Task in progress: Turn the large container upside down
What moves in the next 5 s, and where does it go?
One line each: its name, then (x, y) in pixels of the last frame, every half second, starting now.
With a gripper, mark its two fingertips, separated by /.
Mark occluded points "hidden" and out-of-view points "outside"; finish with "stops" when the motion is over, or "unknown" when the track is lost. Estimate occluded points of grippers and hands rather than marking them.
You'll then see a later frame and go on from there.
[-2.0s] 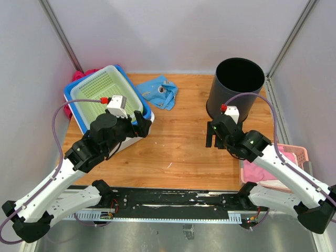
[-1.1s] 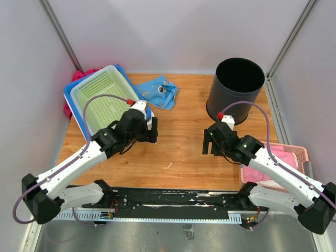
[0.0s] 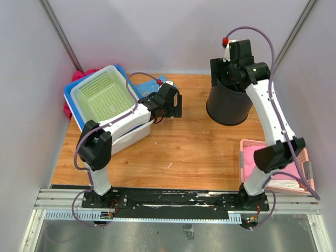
large dark cylindrical bin: (235, 91) (228, 94) (203, 100) (189, 107) (194, 111) (193, 113) (196, 114) (186, 107) (187, 111) (199, 120) (214, 131)
white perforated basket: (107, 101) (101, 101) stops
green plastic tub: (107, 104) (102, 104) stops
blue plastic tub: (107, 105) (102, 106) stops
white plastic tub: (110, 115) (104, 115) stops
robot's left gripper: (161, 112)/(178, 113) (150, 123)/(168, 123) (144, 107)/(162, 104) (142, 99)/(159, 96) (145, 108)/(161, 106) (158, 115)/(172, 115) (170, 117)/(171, 117) (169, 100)/(169, 100) (179, 96)/(180, 96) (206, 115)/(209, 118) (201, 113)/(214, 124)
robot's right gripper: (212, 82)/(231, 79) (217, 90)/(217, 90) (202, 80)/(203, 80) (204, 86)/(204, 86) (217, 96)/(218, 99) (216, 107)/(221, 112) (216, 112)/(220, 116) (216, 113)/(222, 119) (224, 116)/(234, 122) (243, 112)/(254, 118) (239, 114)/(250, 119)

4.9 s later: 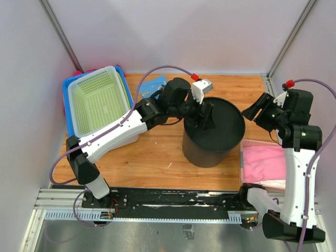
large dark cylindrical bin: (213, 132) (221, 128) (222, 128) (221, 125) (234, 91) (256, 81) (261, 76) stops
robot's left gripper: (204, 116)/(216, 126) (179, 99)/(195, 108) (166, 109)/(182, 115) (165, 110)/(181, 116) (164, 109)/(180, 116) (157, 109)/(174, 116) (155, 112)/(173, 117) (141, 106)/(160, 107) (113, 101)/(132, 94) (117, 105)/(128, 102) (119, 100)/(122, 100)
robot's right gripper: (243, 112)/(253, 119) (240, 118)/(251, 121) (249, 123)/(260, 127) (253, 121)/(253, 121) (257, 87)/(258, 87) (285, 81)/(285, 81) (288, 75)/(288, 76) (287, 63)/(296, 77) (217, 98)/(232, 101) (220, 128)/(235, 129) (227, 126)/(242, 128)

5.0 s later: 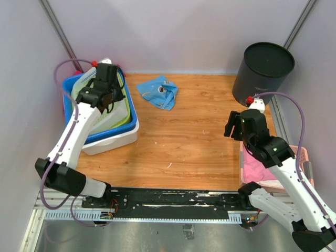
white perforated basket: (99, 101) (104, 106) (109, 109) (109, 110) (104, 110) (129, 105) (183, 109) (201, 118) (199, 127) (193, 131) (191, 135)
robot's left gripper: (117, 95)/(119, 94) (117, 67)/(118, 66) (136, 67)/(137, 67) (126, 86)/(147, 87) (136, 107)/(143, 108) (150, 77)/(153, 78) (189, 91)/(190, 90) (198, 96)/(198, 94) (193, 109)/(195, 103) (176, 107)/(189, 101) (167, 105)/(184, 104)
robot's right gripper: (227, 126)/(242, 128) (230, 127)/(245, 129) (237, 129)/(252, 133) (232, 130)/(249, 134) (231, 130)/(247, 134) (239, 124)/(255, 129) (275, 120)/(293, 127) (264, 122)/(283, 127) (256, 124)/(274, 128) (241, 131)/(257, 134) (232, 132)/(249, 135)

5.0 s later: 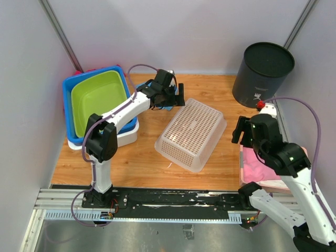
white perforated basket: (191, 135) (191, 135) (191, 135) (191, 135) (191, 135) (191, 135) (191, 135) (192, 136) (200, 139) stops
robot's left gripper: (168, 105)/(184, 104) (162, 114)/(180, 115) (159, 119)/(177, 120) (158, 119)/(176, 120) (154, 127)/(172, 125) (153, 136)/(171, 132) (160, 146)/(176, 141) (165, 144)/(181, 139) (170, 128)/(186, 125) (170, 122)/(187, 119) (161, 138)/(178, 136)
robot's right gripper: (234, 132)/(251, 135) (235, 126)/(248, 133) (232, 143)/(245, 150) (235, 123)/(247, 130) (232, 135)/(244, 141) (230, 135)/(243, 141) (220, 106)/(231, 109) (219, 112)/(227, 113) (230, 125)/(240, 127) (231, 122)/(242, 125) (234, 134)/(244, 136)

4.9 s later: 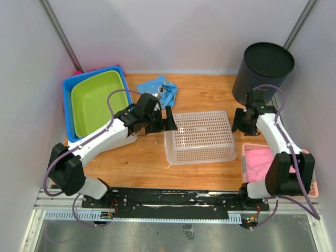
white perforated basket: (200, 138) (200, 138) (201, 137) (204, 130) (209, 126) (221, 125) (237, 126) (252, 127) (258, 127) stops
robot's left gripper: (160, 131)/(177, 128) (161, 144)/(178, 143) (164, 140)/(179, 137) (171, 130)/(186, 127) (180, 121)/(194, 118) (189, 119)/(202, 116) (209, 120)/(222, 118) (227, 122)/(239, 118) (232, 122)/(243, 119) (198, 96)/(215, 98) (123, 104)/(141, 100)
robot's right gripper: (233, 131)/(244, 134) (238, 135)/(249, 138) (222, 147)/(234, 148) (219, 142)/(230, 143) (225, 131)/(240, 133) (241, 126)/(257, 131) (244, 129)/(260, 135) (248, 130)/(265, 137) (249, 135)/(265, 142) (237, 132)/(252, 137) (212, 122)/(226, 123)

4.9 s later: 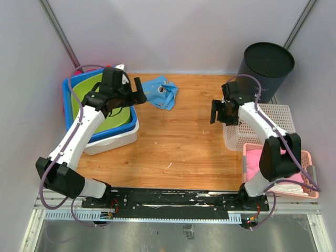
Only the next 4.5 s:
green plastic tub: (100, 104) (100, 104) (100, 104) (100, 104) (100, 105) (100, 105) (100, 104) (105, 100) (117, 83) (155, 84)
robot's left gripper: (128, 102)/(146, 98) (115, 109)/(133, 104) (119, 107)/(131, 103) (123, 104)/(129, 102) (122, 103)/(126, 102) (119, 113)/(128, 111) (122, 121)/(130, 120) (123, 105)/(126, 105) (115, 73)/(118, 73) (134, 59)/(136, 59)
robot's right gripper: (212, 123)/(226, 125) (217, 124)/(232, 125) (220, 125)/(234, 126) (221, 120)/(236, 122) (223, 127)/(238, 129) (223, 129)/(238, 131) (222, 132)/(238, 134) (223, 131)/(238, 133) (223, 130)/(239, 132) (228, 126)/(244, 130)

